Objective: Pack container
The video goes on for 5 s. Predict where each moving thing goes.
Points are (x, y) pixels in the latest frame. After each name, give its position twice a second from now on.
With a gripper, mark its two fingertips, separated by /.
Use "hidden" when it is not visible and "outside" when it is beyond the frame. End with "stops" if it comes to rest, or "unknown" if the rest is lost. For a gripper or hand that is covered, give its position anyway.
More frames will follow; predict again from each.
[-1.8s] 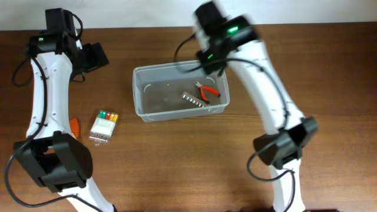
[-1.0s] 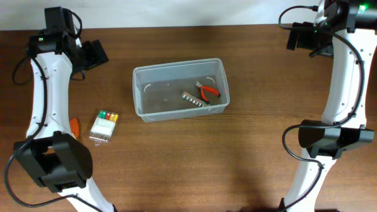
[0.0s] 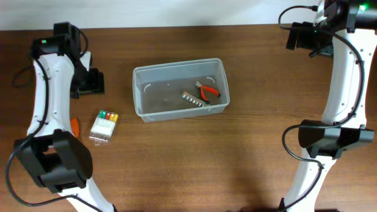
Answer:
robot's left gripper: (78, 95)/(101, 92) (90, 120)/(111, 121) (90, 115)/(110, 118) (92, 119)/(112, 121) (91, 120)/(113, 122) (86, 112)/(109, 113) (92, 117)/(114, 117) (96, 125)/(118, 124) (99, 137)/(120, 137) (101, 135)/(119, 135) (102, 134)/(117, 134)

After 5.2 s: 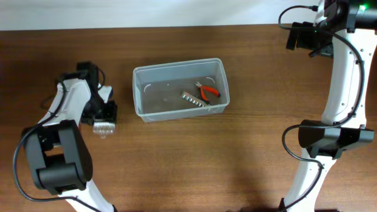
clear pack of colored screwdrivers: (105, 117) (107, 80) (151, 63) (181, 65) (184, 77) (182, 89) (178, 92) stops
robot's left gripper: (99, 124)/(115, 124) (92, 79)/(111, 79) (146, 63)/(164, 69) (176, 59)/(192, 69) (177, 79)/(191, 87) (174, 84)/(192, 95) (165, 62)/(188, 73) (90, 61)/(119, 54) (53, 60)/(86, 50) (53, 106)/(87, 96) (59, 144)/(86, 129)

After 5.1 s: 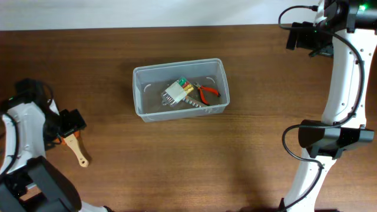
orange scraper with wooden handle: (70, 140) (70, 140) (70, 140) (70, 140) (70, 140) (70, 139) (72, 137) (70, 121) (84, 89) (143, 45) (185, 66)
robot's left gripper: (57, 144)/(84, 129) (68, 155)/(93, 139) (66, 155)/(91, 140) (65, 157)/(91, 143) (68, 159)/(93, 145) (76, 154)/(85, 149) (80, 150)/(85, 148) (79, 139)/(83, 137) (79, 103)/(84, 100) (136, 56)/(142, 57) (175, 71)/(179, 75)

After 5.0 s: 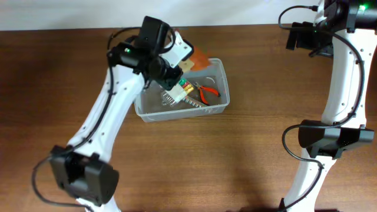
orange scraper with wooden handle: (185, 66) (184, 82) (179, 88) (173, 82) stops
robot's left gripper: (175, 71)/(179, 75) (175, 92)/(178, 95) (167, 88)/(178, 98) (145, 52)/(163, 59) (64, 65)/(86, 59) (59, 69)/(82, 62) (45, 62)/(72, 55) (99, 79)/(122, 77) (88, 111)/(113, 109) (74, 126)/(108, 120) (74, 126)/(108, 120)
robot's right gripper: (289, 45)/(321, 52) (289, 45)/(321, 52) (289, 45)/(321, 52) (289, 45)/(321, 52) (289, 45)/(321, 52) (289, 45)/(321, 52) (277, 51)/(315, 49) (289, 125)/(329, 127) (278, 137)/(312, 141) (280, 118)/(313, 124) (280, 118)/(314, 124)

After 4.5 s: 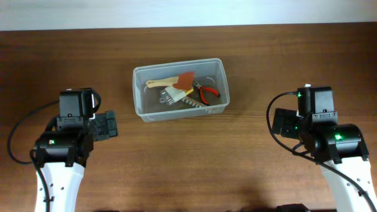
robot's left gripper: (74, 126)/(108, 120) (74, 126)/(108, 120) (74, 126)/(108, 120) (74, 126)/(108, 121) (74, 126)/(108, 121) (74, 126)/(108, 121) (74, 126)/(108, 121) (74, 126)/(108, 121) (74, 126)/(108, 121) (62, 126)/(100, 118) (58, 142)/(98, 134)
robot's right gripper: (280, 118)/(313, 124) (280, 118)/(314, 124) (282, 109)/(316, 115) (292, 107)/(325, 115) (284, 120)/(315, 126) (284, 123)/(313, 130) (278, 127)/(307, 132) stops

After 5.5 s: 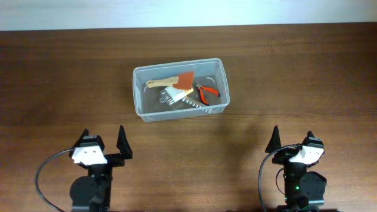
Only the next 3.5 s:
robot's left gripper: (88, 130)/(120, 126) (92, 134)/(124, 131) (93, 135)/(125, 133) stops

